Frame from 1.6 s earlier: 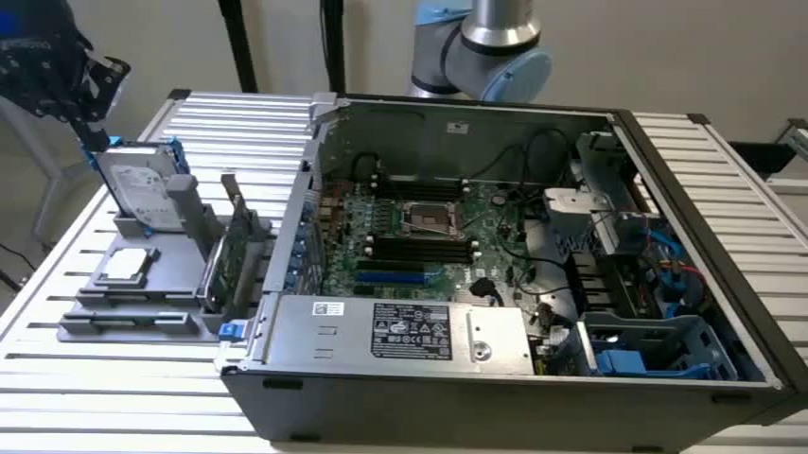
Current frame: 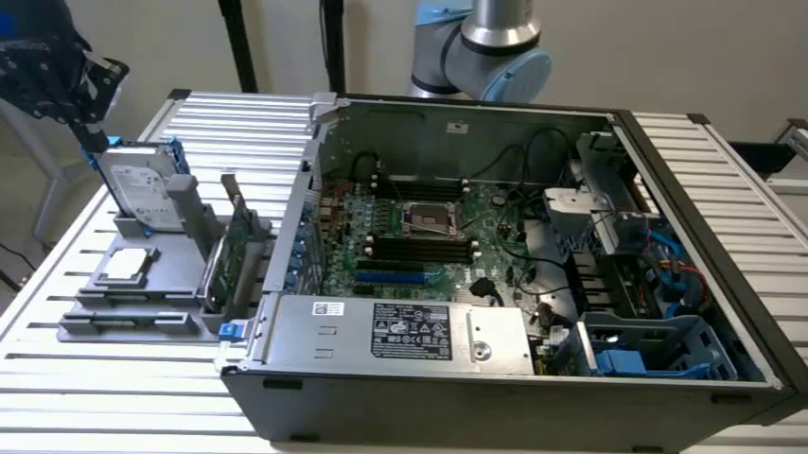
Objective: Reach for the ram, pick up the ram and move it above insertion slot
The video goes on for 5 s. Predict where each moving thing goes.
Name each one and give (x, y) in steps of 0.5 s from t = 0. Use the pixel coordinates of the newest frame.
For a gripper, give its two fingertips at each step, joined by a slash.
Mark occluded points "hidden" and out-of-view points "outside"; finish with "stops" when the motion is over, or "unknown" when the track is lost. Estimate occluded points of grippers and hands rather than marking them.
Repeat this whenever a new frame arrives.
gripper: (105, 145)/(105, 145) (100, 153)/(100, 153) (95, 161)/(95, 161) (92, 167)/(91, 167) (91, 174)/(91, 174) (87, 185)/(87, 185) (82, 201)/(82, 201) stops

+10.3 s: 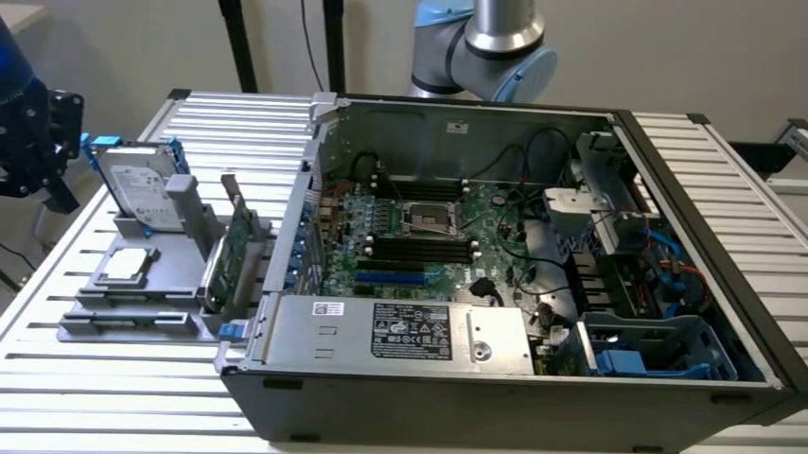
gripper: (76, 210)/(75, 211) (77, 212)/(76, 212) (78, 213)/(78, 213) (79, 214)/(79, 214) (81, 215)/(81, 215) (84, 213)/(82, 220) (90, 213)/(82, 235) (90, 225)/(82, 247) (92, 235)/(84, 258) (94, 245)/(85, 269) (97, 253)/(89, 276)

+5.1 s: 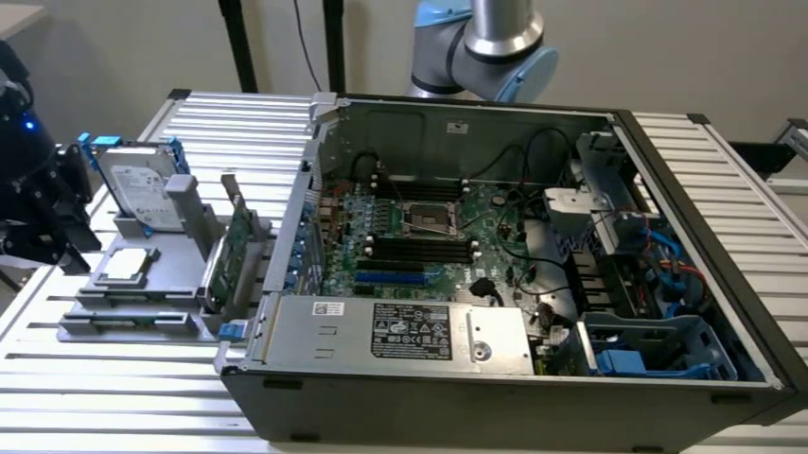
gripper: (98, 254)/(89, 277) (101, 260)/(93, 284) (104, 266)/(96, 289) (108, 272)/(100, 295) (111, 277)/(103, 300) (114, 283)/(106, 306) (117, 288)/(109, 311) (120, 293)/(112, 316) (124, 298)/(116, 320) (127, 302)/(120, 325) (130, 307)/(123, 329)

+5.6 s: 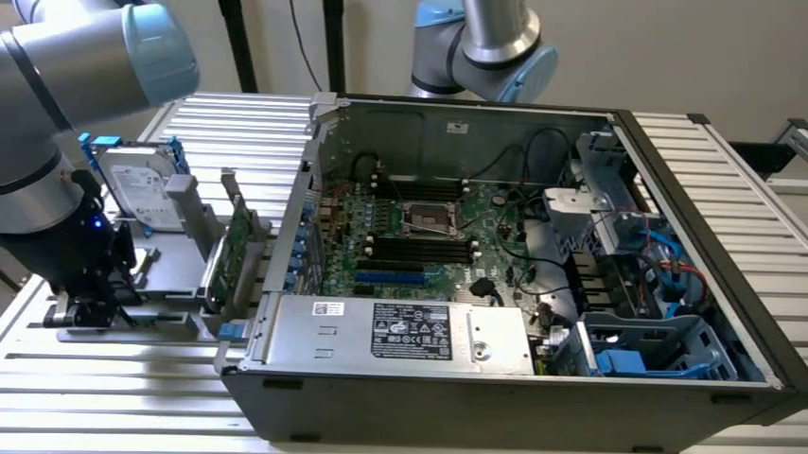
green RAM stick: (126, 320) (126, 320) (126, 320) (126, 320) (126, 320) (124, 318) (121, 315) (113, 306) (105, 295) (99, 284) (96, 272)
gripper: (133, 311)/(126, 333) (135, 314)/(128, 335) (136, 314)/(129, 336) (135, 318)/(131, 333) (134, 324)/(133, 326) (133, 323)/(133, 326) (131, 320)/(130, 322) (125, 311)/(125, 314) (118, 300)/(117, 302) (111, 288)/(110, 290) (106, 274)/(105, 277)

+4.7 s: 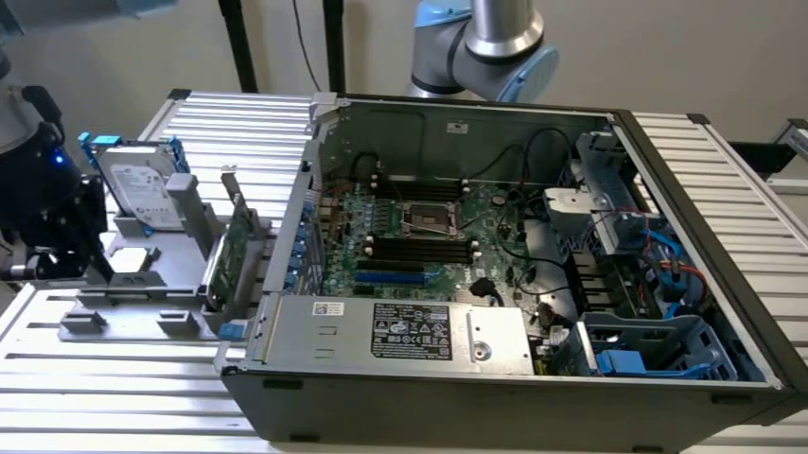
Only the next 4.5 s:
green RAM stick: (97, 280) (95, 266) (93, 252) (93, 237) (95, 221) (104, 204) (117, 190) (142, 184) (166, 181) (188, 178)
gripper: (109, 282)/(108, 285) (107, 269)/(106, 271) (114, 254)/(113, 257) (121, 239)/(120, 241) (130, 222)/(129, 224) (141, 203)/(140, 205) (165, 189)/(164, 192) (193, 183)/(193, 185) (221, 182)/(221, 184) (242, 178)/(242, 181)

